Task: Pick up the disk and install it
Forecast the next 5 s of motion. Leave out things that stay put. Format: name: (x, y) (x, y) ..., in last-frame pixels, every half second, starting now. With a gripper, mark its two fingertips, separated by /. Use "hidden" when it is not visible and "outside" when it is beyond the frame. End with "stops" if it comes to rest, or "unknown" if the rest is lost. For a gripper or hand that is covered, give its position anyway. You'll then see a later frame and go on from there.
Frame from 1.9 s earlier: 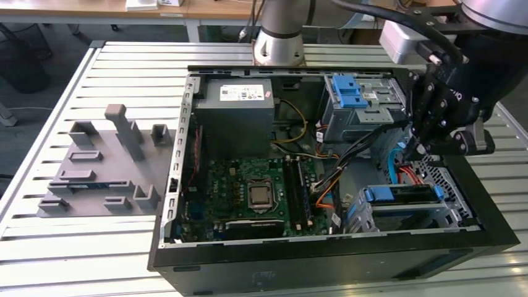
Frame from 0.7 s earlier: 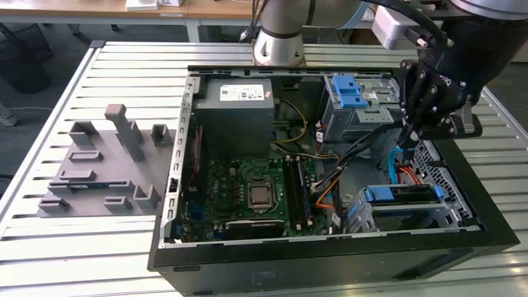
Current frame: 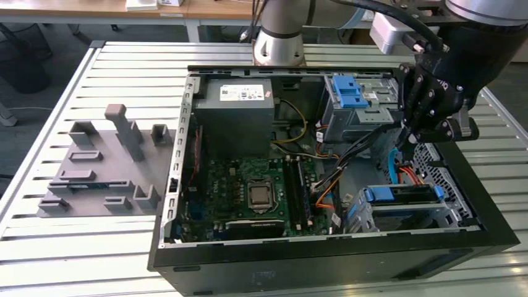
gripper: (405, 147)/(405, 147) (405, 147)/(405, 148) (405, 146)/(406, 147) (407, 145)/(407, 145) (406, 143)/(408, 148) (406, 145)/(409, 150) (404, 144)/(409, 153) (404, 145)/(409, 154) (404, 147)/(408, 155) stops

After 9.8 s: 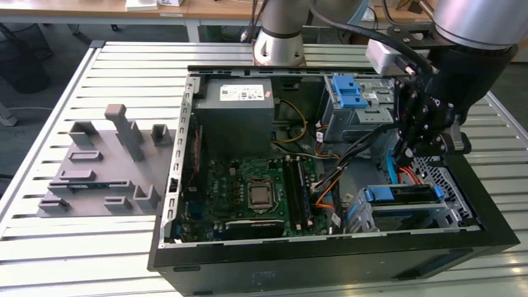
gripper: (401, 157)/(403, 160) (402, 159)/(404, 163) (401, 161)/(403, 164) (401, 163)/(403, 166) (401, 165)/(403, 168) (402, 168)/(404, 172) (402, 171)/(404, 175) (403, 172)/(405, 176) (405, 173)/(407, 177) (406, 175)/(408, 179) (406, 178)/(408, 182)

